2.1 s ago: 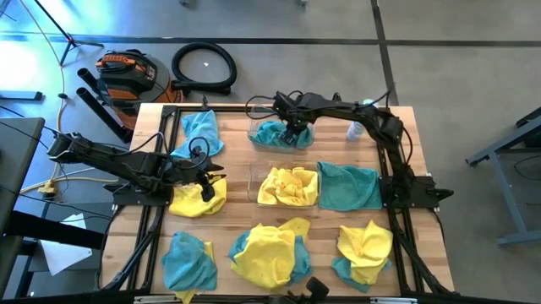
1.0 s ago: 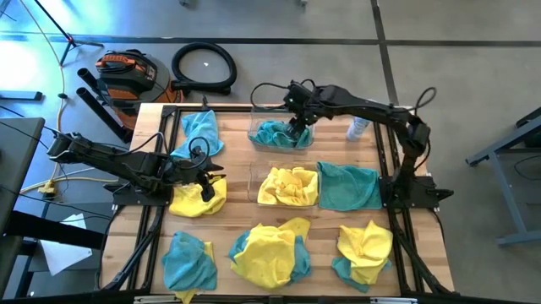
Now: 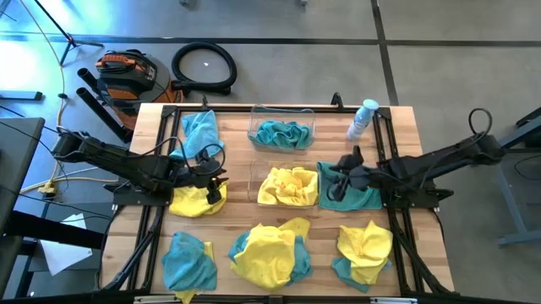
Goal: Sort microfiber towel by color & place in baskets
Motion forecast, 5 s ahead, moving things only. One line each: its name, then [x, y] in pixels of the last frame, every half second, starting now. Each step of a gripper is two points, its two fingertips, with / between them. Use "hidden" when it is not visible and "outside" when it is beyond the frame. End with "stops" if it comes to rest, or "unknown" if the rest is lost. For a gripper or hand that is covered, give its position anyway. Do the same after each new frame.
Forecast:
teal towel: [188, 263] [188, 263] [188, 263] [188, 263] [189, 264] [196, 252] [216, 188] [238, 161] [262, 143] [281, 129] [283, 133]
robot's left gripper: [226, 172]/[228, 178] [219, 180]/[222, 186] [203, 211]/[207, 216] [187, 247]/[193, 251] [188, 254]/[189, 255] [192, 234]/[192, 234] [212, 168]/[212, 168] [242, 88]/[242, 88] [272, 79]/[272, 79] [287, 120]/[287, 120] [284, 134]/[285, 134]
robot's right gripper: [324, 177]/[328, 170] [325, 186]/[329, 178] [327, 195]/[330, 186] stops

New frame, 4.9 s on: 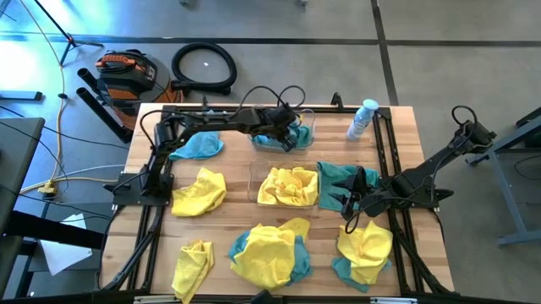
robot's left gripper: [285, 132]/[285, 132] [281, 135]/[284, 138] [280, 126]/[284, 129] [258, 131]/[262, 135] [253, 149]/[256, 155] [232, 172]/[234, 178] [223, 182]/[225, 188] stops
robot's right gripper: [328, 194]/[331, 186] [328, 194]/[332, 185] [328, 194]/[332, 185] [329, 194]/[332, 185] [329, 194]/[332, 185] [329, 193]/[333, 186] [315, 202]/[317, 193] [283, 224]/[283, 212] [271, 242]/[270, 231] [273, 247]/[273, 245] [270, 247]/[270, 245]

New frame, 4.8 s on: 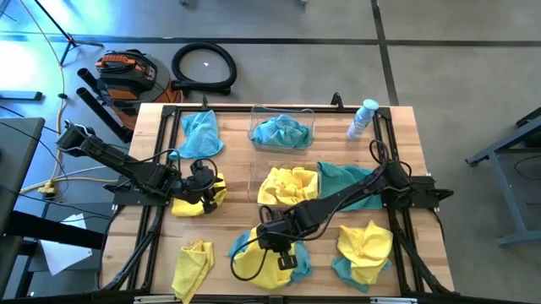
yellow towel: [265, 255] [265, 255] [265, 255] [266, 255] [267, 252] [268, 243] [268, 197] [268, 151] [269, 162] [265, 176] [270, 184]
robot's right gripper: [272, 248]/[272, 247] [271, 249]/[270, 243] [271, 257]/[269, 249] [268, 263]/[267, 254] [271, 250]/[271, 242] [275, 238]/[275, 238] [278, 183]/[278, 183] [268, 137]/[268, 137] [268, 147]/[268, 147] [265, 154]/[265, 154] [286, 167]/[286, 167]

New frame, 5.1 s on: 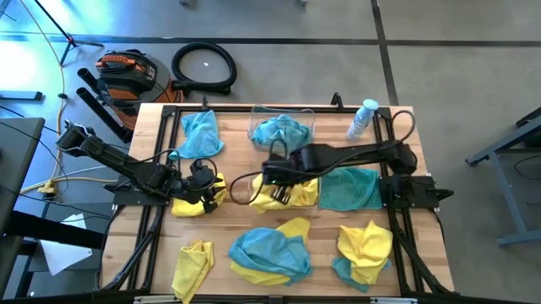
robot's left gripper: [223, 181]/[225, 187] [223, 181]/[225, 187] [223, 181]/[225, 187] [223, 181]/[225, 187] [222, 181]/[225, 187] [222, 181]/[224, 187] [222, 181]/[225, 187] [222, 179]/[225, 184] [211, 147]/[216, 150] [200, 139]/[206, 140] [206, 144]/[208, 145]
robot's right gripper: [283, 177]/[283, 177] [264, 184]/[264, 184] [260, 189]/[260, 189] [259, 193]/[259, 192] [260, 194]/[262, 188] [267, 193]/[269, 186] [294, 190]/[297, 183] [326, 182]/[328, 176] stops

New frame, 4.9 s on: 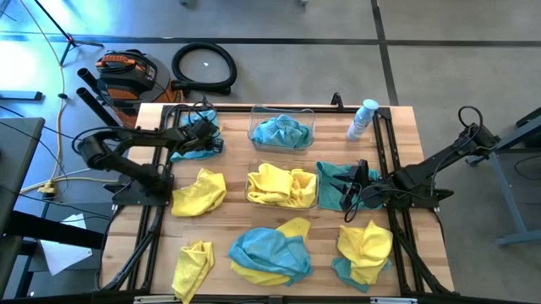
light blue towel: [199, 138] [217, 137] [245, 133] [273, 128] [287, 125] [286, 130] stops
robot's left gripper: [204, 143]/[209, 144] [222, 135]/[222, 135] [248, 119]/[248, 119] [279, 118]/[279, 118] [290, 118]/[290, 118] [289, 133]/[289, 133] [287, 132]/[287, 133] [287, 123]/[289, 128] [284, 115]/[285, 121] [264, 136]/[266, 142] [238, 167]/[239, 173]
robot's right gripper: [329, 183]/[332, 177] [329, 183]/[332, 177] [329, 183]/[332, 177] [329, 183]/[332, 177] [329, 183]/[332, 177] [329, 183]/[332, 177] [329, 183]/[332, 177] [330, 183]/[333, 177] [330, 183]/[333, 177] [331, 187]/[334, 181] [330, 197]/[332, 192]

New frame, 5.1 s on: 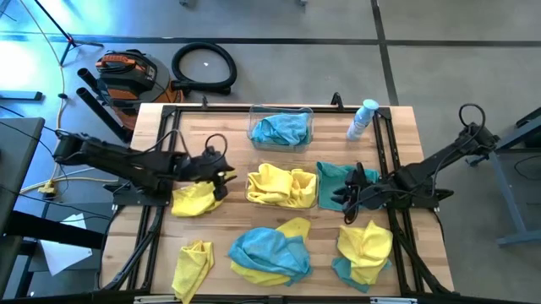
yellow towel: [365, 249] [365, 249] [365, 249] [364, 248] [358, 245] [352, 223] [330, 196] [308, 170] [295, 158] [293, 170] [292, 181]
robot's right gripper: [331, 199]/[333, 194] [352, 219]/[357, 215] [363, 252]/[368, 247] [357, 253]/[362, 248] [358, 238]/[359, 238] [349, 202]/[349, 201] [336, 152]/[336, 151] [311, 134]/[311, 134] [294, 131]/[294, 131] [306, 156]/[306, 156] [293, 186]/[293, 186]

